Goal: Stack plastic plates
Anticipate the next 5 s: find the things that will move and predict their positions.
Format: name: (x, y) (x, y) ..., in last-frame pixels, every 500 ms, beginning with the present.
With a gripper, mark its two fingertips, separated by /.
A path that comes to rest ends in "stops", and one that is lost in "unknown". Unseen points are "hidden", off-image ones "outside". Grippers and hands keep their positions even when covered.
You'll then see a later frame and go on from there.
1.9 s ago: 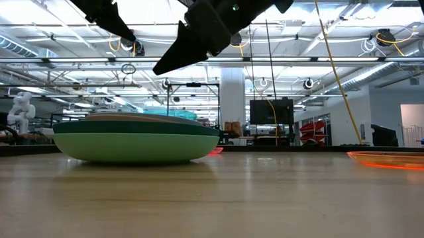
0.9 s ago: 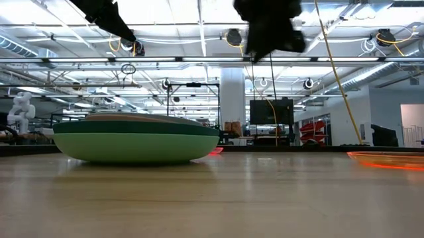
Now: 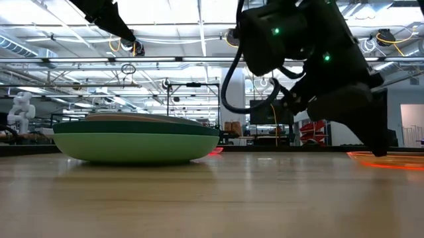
translucent orange plate: (401, 160) (404, 160) (387, 158) (347, 136) (248, 102) (176, 91) hidden hidden hidden hidden hidden
robot's left gripper: (135, 41)/(136, 40) (135, 41)/(135, 40) (135, 41)/(135, 40) (135, 41)/(135, 40) (135, 41)/(135, 40) (135, 41)/(135, 40) (135, 40)/(136, 40) (135, 42)/(137, 40) (146, 59)/(147, 59) (171, 69)/(174, 68) (173, 99)/(177, 97)
robot's right gripper: (378, 153)/(380, 147) (371, 161)/(373, 155) (381, 164)/(381, 162) (359, 147)/(359, 147) (264, 93)/(264, 93) (187, 76)/(187, 76) (191, 104)/(189, 101) (233, 111)/(230, 107) (246, 94)/(245, 91) (252, 51)/(253, 50) (258, 59)/(257, 58)

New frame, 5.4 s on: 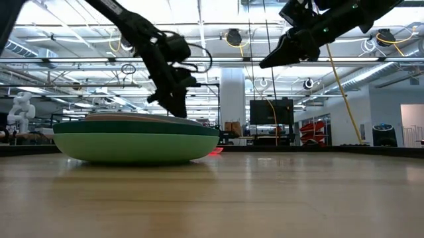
translucent pink plate: (198, 151) (198, 151) (198, 151) (198, 149) (200, 146) (202, 144) (201, 118) (187, 87) (167, 94) (159, 104) (159, 110)
robot's left gripper: (182, 117)/(186, 116) (178, 140)/(183, 140) (174, 141)/(179, 141) (175, 150)/(180, 150) (178, 150)/(182, 150) (184, 147)/(184, 147) (188, 103)/(188, 103) (166, 74)/(166, 74) (158, 76)/(158, 76) (155, 87)/(155, 87) (153, 87)/(154, 87)

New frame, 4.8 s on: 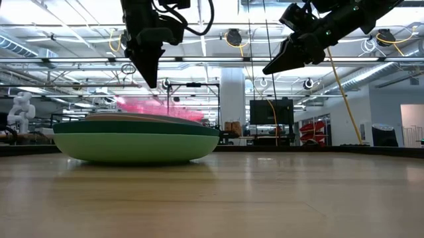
robot's left gripper: (153, 87)/(154, 87) (159, 84)/(160, 84) (167, 107)/(167, 107) (160, 131)/(160, 132) (153, 121)/(152, 122) (159, 60)/(157, 58) (72, 70)/(66, 69) (45, 106)/(38, 106) (76, 133)/(74, 135) (106, 118)/(104, 120) (111, 68)/(110, 68)
robot's right gripper: (264, 72)/(263, 71) (264, 72)/(263, 71) (264, 72)/(263, 71) (264, 72)/(263, 71) (264, 72)/(263, 71) (263, 70)/(263, 70) (250, 52)/(245, 57) (216, 98)/(212, 102) (181, 124)/(181, 125) (184, 122)/(185, 122) (204, 98)/(204, 98)

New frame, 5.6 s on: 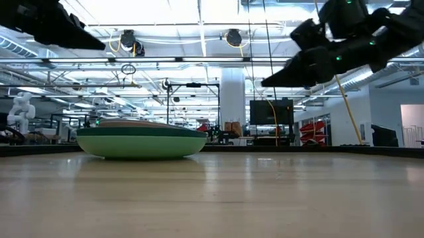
robot's left gripper: (105, 46)/(104, 45) (99, 49)/(98, 49) (96, 61)/(95, 60) stops
robot's right gripper: (258, 83)/(258, 83) (295, 71)/(295, 71) (308, 68)/(308, 68) (316, 71)/(316, 71) (321, 74)/(321, 74) stops

